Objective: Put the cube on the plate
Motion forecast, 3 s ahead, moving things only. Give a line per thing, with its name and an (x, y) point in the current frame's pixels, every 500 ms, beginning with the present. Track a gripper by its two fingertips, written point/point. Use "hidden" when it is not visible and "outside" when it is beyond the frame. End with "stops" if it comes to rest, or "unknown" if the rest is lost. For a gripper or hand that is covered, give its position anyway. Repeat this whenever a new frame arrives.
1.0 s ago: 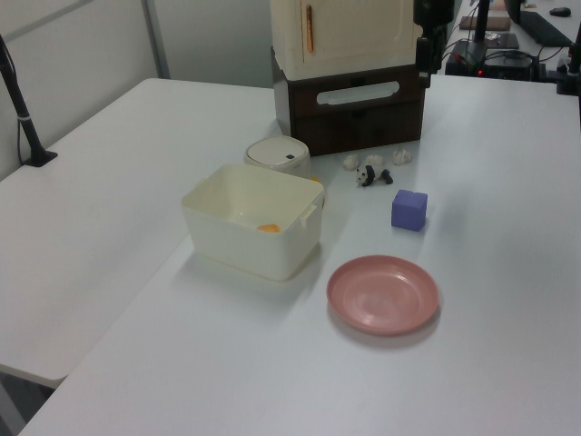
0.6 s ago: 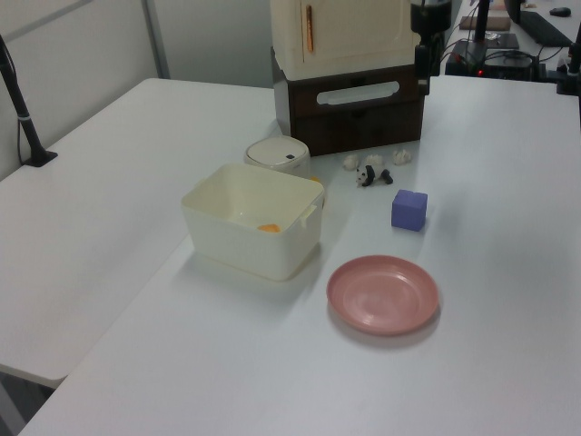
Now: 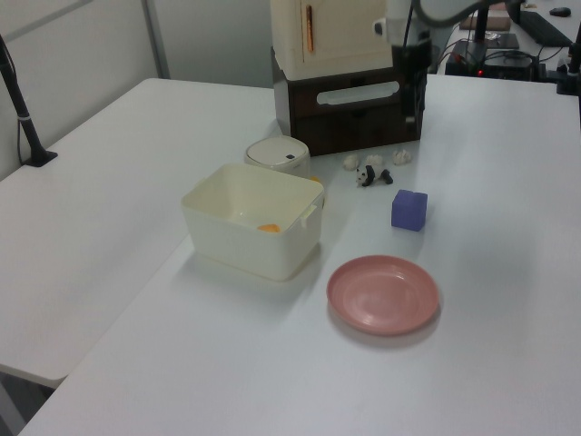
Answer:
purple cube: (409, 210) (409, 210) (409, 213) (402, 216) (395, 268) (397, 301) (406, 299)
gripper: (421, 112)/(413, 131) (411, 176)/(403, 198) (410, 207)/(403, 224) (403, 208)/(395, 221) (402, 249)/(381, 273) (403, 202)/(381, 229) (427, 95)/(409, 115)

